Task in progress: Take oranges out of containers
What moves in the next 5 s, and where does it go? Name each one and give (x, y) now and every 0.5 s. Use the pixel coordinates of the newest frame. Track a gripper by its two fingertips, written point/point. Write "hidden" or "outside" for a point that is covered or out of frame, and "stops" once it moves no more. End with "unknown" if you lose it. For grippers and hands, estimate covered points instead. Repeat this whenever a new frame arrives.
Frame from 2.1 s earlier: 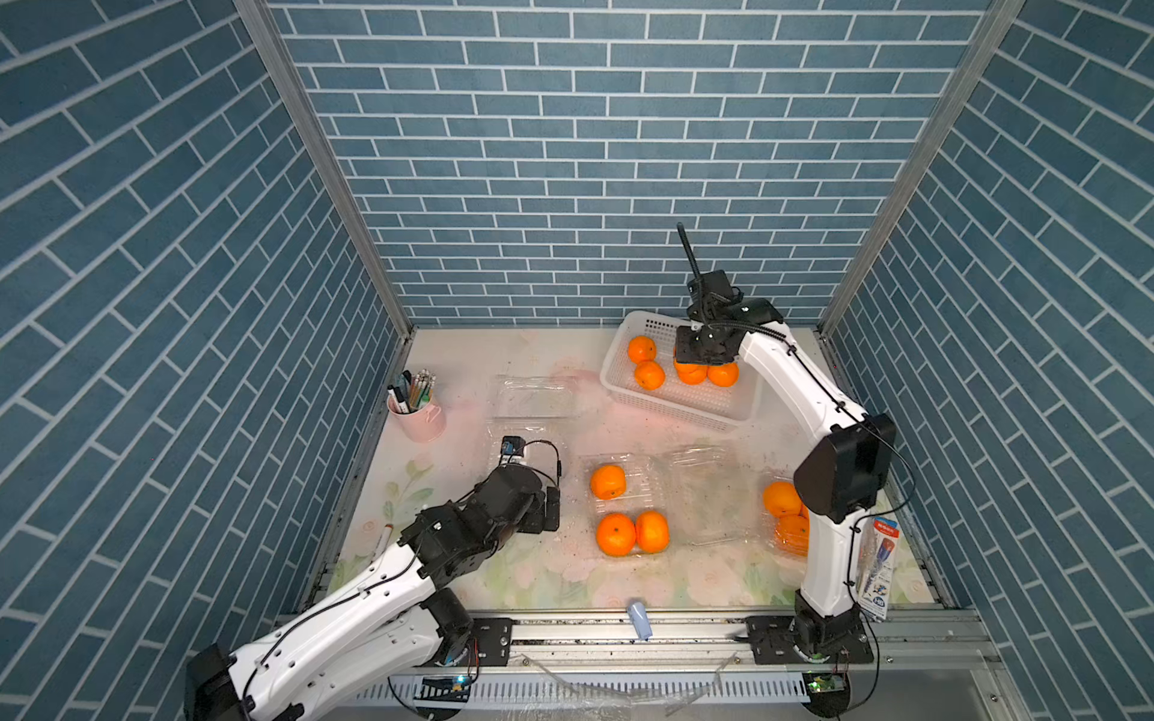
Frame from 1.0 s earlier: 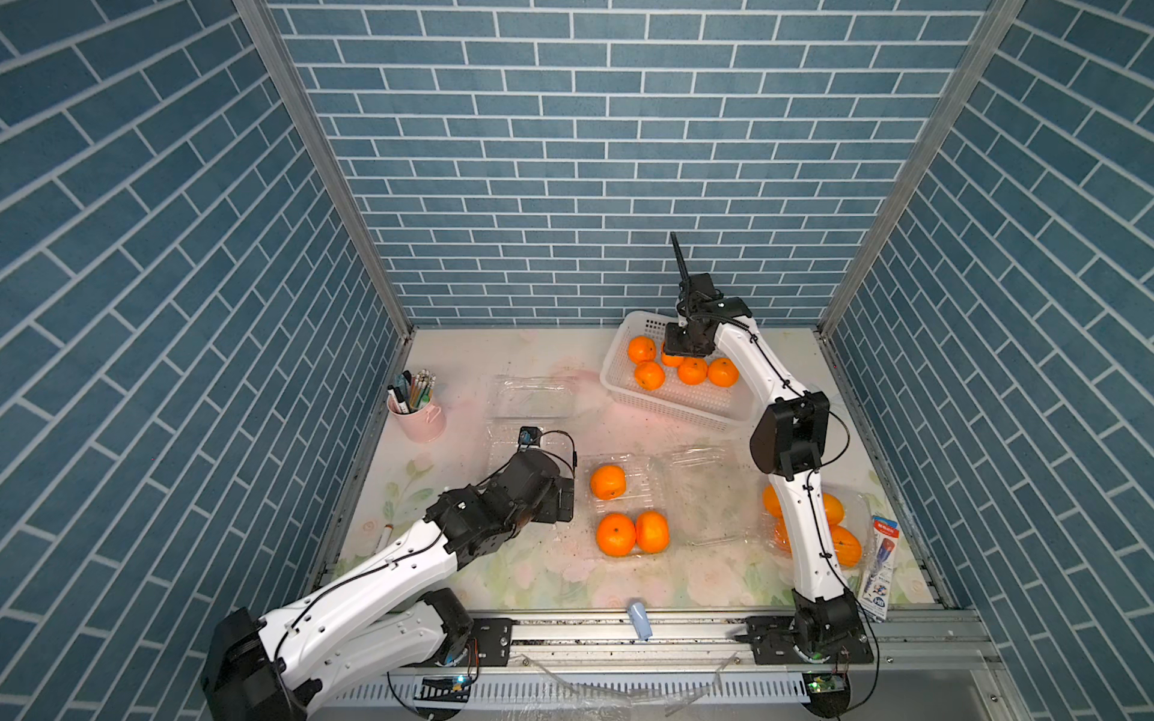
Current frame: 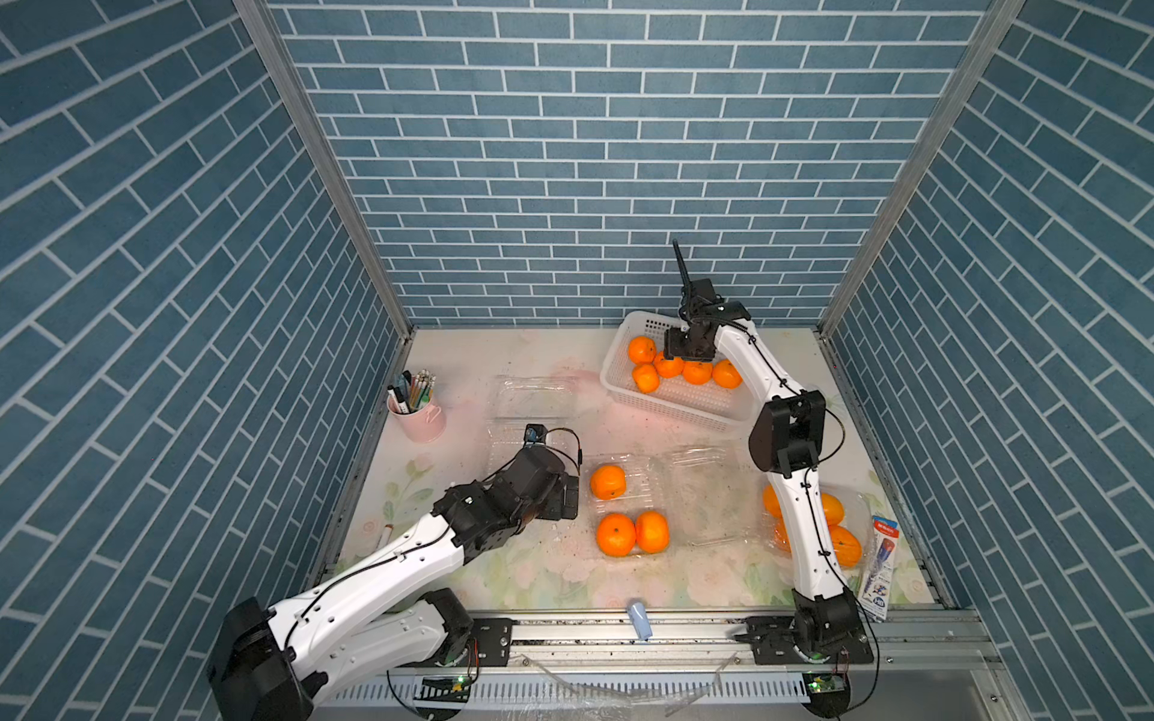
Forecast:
orange: (653, 532) (653, 532) (653, 532) (653, 532) (653, 532) (651, 532) (650, 532) (648, 533) (650, 525) (662, 479) (678, 443)
robot's right gripper: (664, 353)/(689, 354) (669, 344)/(702, 349) (661, 414)/(695, 417) (650, 499)/(681, 501) (644, 522)/(674, 523) (640, 526)/(667, 526) (640, 528)/(666, 526) (636, 532)/(661, 529) (636, 530)/(659, 527) (640, 506)/(662, 502) (693, 416)/(715, 414)

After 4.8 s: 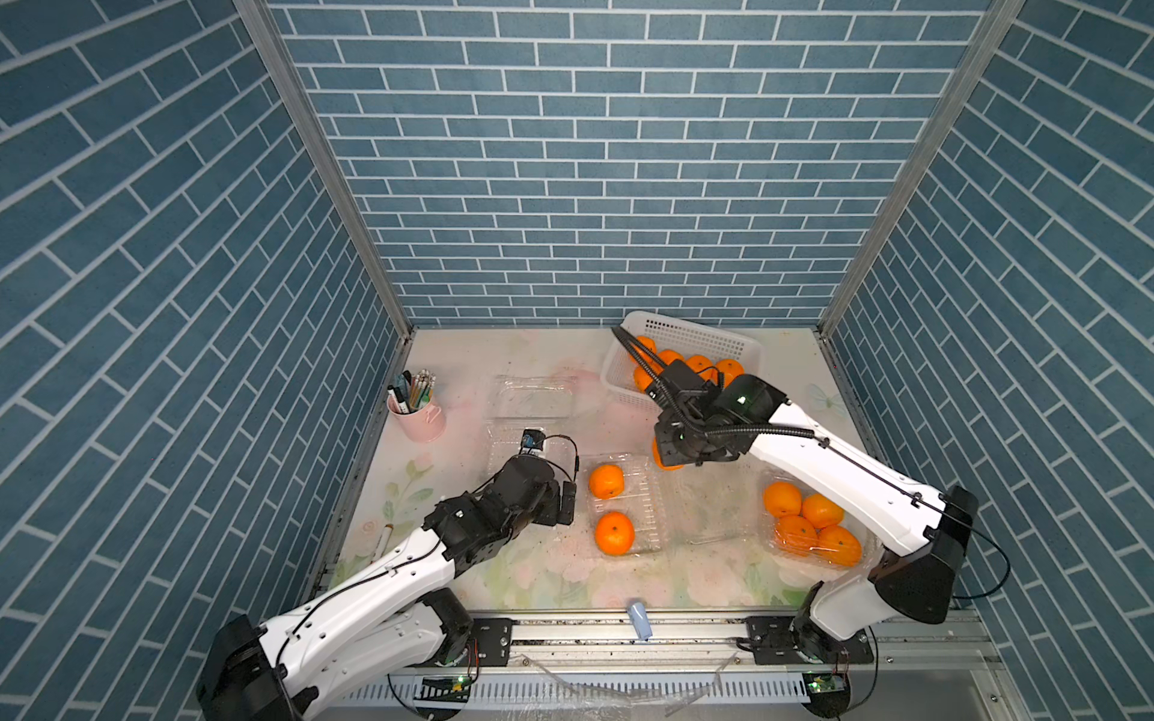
orange: (669, 452) (692, 429) (714, 406) (727, 395) stops
robot's left gripper: (528, 481)/(575, 489) (523, 479)/(570, 487) (520, 480)/(567, 487) (519, 480)/(567, 487) (520, 477)/(568, 484) (519, 473)/(568, 480) (520, 471)/(568, 478) (517, 470)/(566, 477) (511, 470)/(561, 475) (500, 476)/(551, 480) (499, 481)/(549, 484)
robot's right gripper: (662, 450)/(684, 447) (708, 392)/(729, 390) (715, 392)/(733, 393) (719, 388)/(736, 389) (721, 388)/(737, 390) (715, 386)/(745, 390) (710, 370)/(748, 378) (662, 402)/(697, 406) (618, 459)/(655, 460) (589, 468)/(626, 467) (593, 477)/(628, 473)

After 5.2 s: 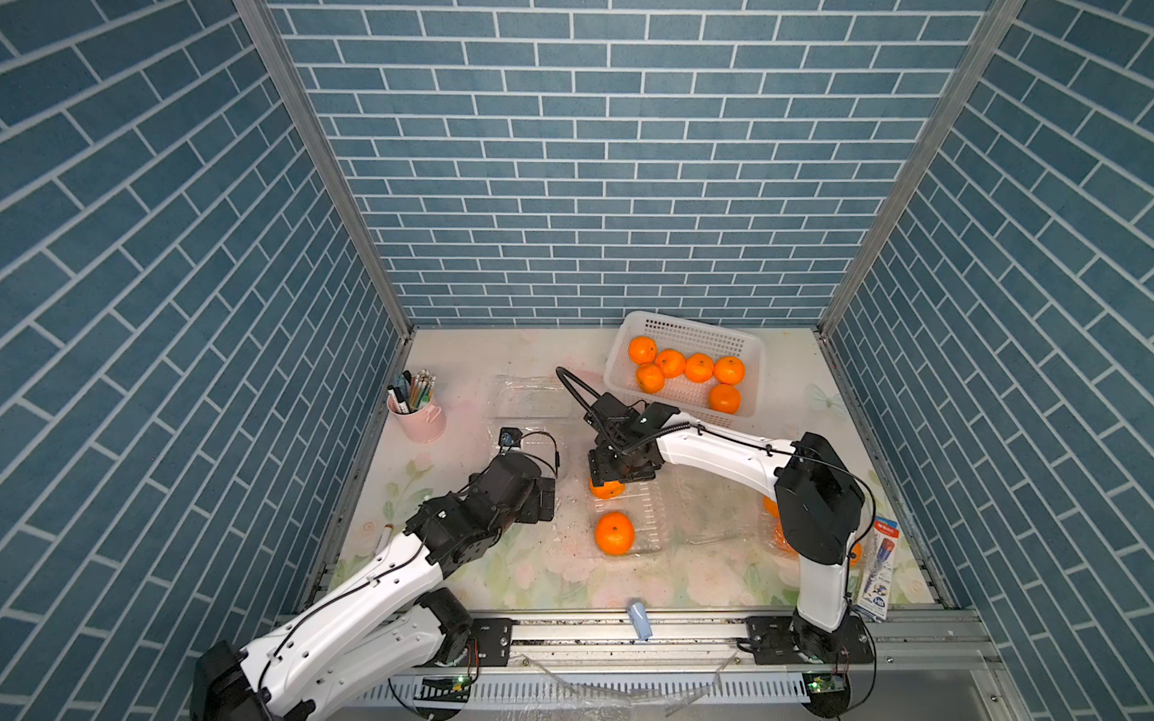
orange: (606, 481) (607, 481) (612, 478) (630, 438) (678, 381) (693, 372) (693, 386) stops
robot's right gripper: (594, 479)/(628, 475) (591, 481)/(622, 477) (593, 483)/(620, 477) (614, 440)/(640, 428) (673, 370)/(699, 361) (681, 369)/(703, 362) (680, 387)/(701, 380) (685, 391)/(706, 383) (688, 393)/(708, 383) (685, 390)/(721, 377) (684, 387)/(724, 384)

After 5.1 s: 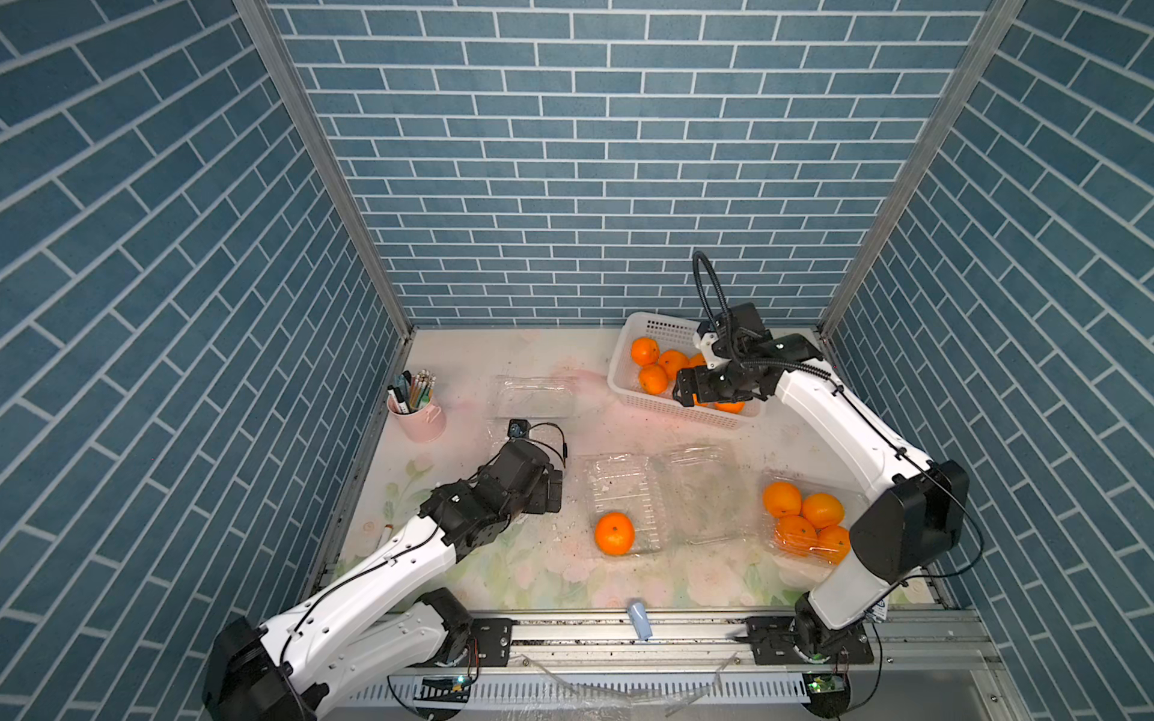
orange: (615, 534) (615, 534) (615, 534) (615, 534) (613, 535) (613, 533) (619, 529) (624, 492) (655, 411) (681, 373) (678, 371)
robot's right gripper: (673, 396)/(713, 392) (624, 471)/(661, 467) (598, 508)/(636, 499) (596, 528)/(630, 517) (599, 538)/(630, 526) (599, 538)/(629, 526) (608, 534)/(635, 520) (615, 496)/(640, 483) (646, 399)/(671, 392) (673, 369)/(696, 366) (667, 369)/(689, 366)

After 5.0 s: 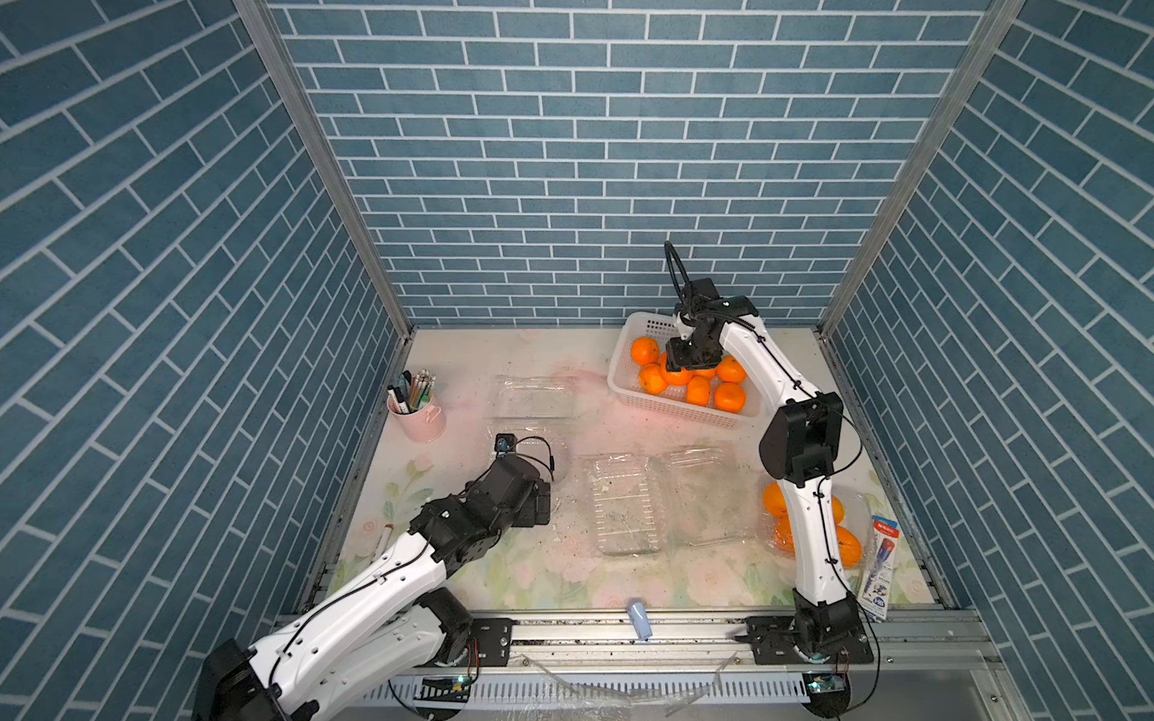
clear clamshell container with hinged lid: (671, 499) (671, 499) (671, 499) (671, 499) (671, 499) (671, 499) (670, 499) (668, 499) (662, 499) (660, 499) (644, 507)
robot's left gripper: (495, 490)/(545, 492) (495, 490)/(545, 492) (497, 490)/(546, 492) (498, 488)/(548, 490) (502, 489)/(551, 491) (544, 489)/(589, 497) (603, 494)/(644, 515) (703, 538)/(741, 565) (743, 543)/(772, 559) (771, 557)/(792, 569) (756, 520)/(769, 525)
robot's right gripper: (667, 369)/(689, 366) (668, 380)/(689, 377) (666, 383)/(686, 379) (661, 384)/(690, 378) (667, 381)/(704, 374) (710, 394)/(756, 393) (738, 444)/(780, 456) (763, 403)/(807, 421) (766, 387)/(809, 406) (764, 381)/(806, 399) (772, 386)/(815, 400)

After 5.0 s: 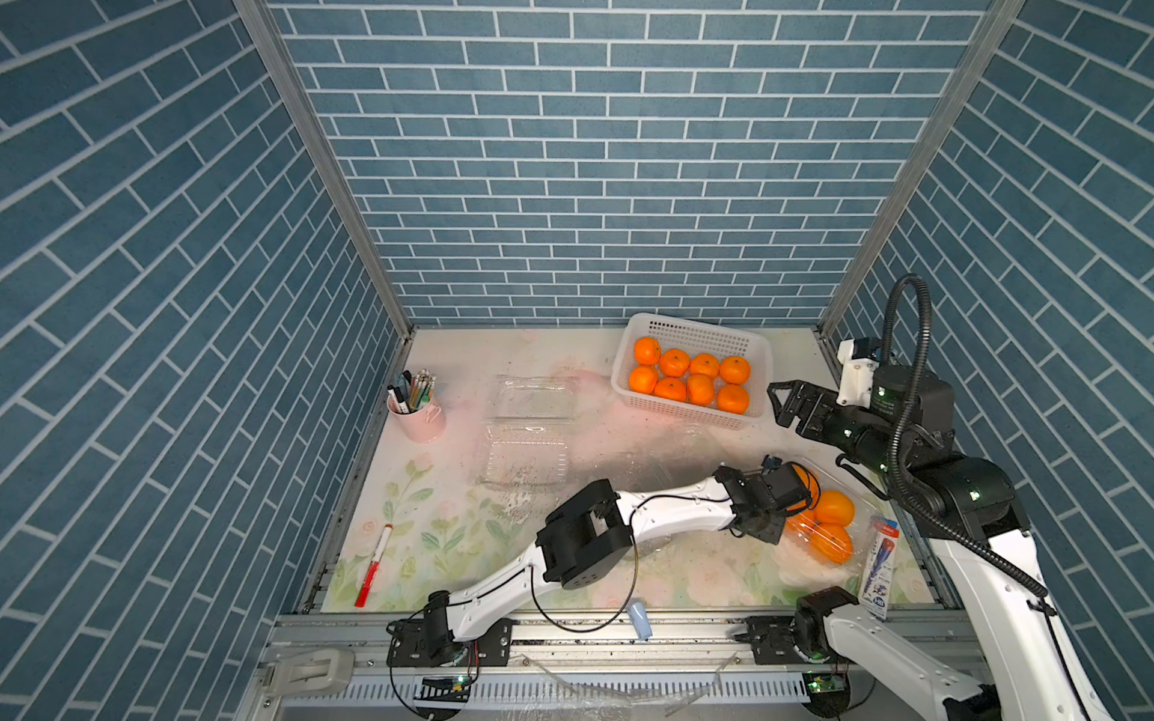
robot's left gripper: (756, 520)/(769, 525) (736, 475)/(760, 481) (693, 475)/(725, 482) (673, 483)/(706, 491) (674, 483)/(707, 492) (675, 482)/(711, 492) (678, 481)/(715, 490) (679, 480)/(717, 490) stops
robot's right gripper: (772, 386)/(815, 400) (771, 405)/(821, 418) (760, 429)/(812, 436) (764, 455)/(815, 464) (780, 478)/(830, 478) (780, 487)/(822, 476) (781, 478)/(820, 464) (780, 480)/(816, 466) (777, 483)/(812, 468) (781, 482)/(815, 467) (786, 482)/(816, 468)

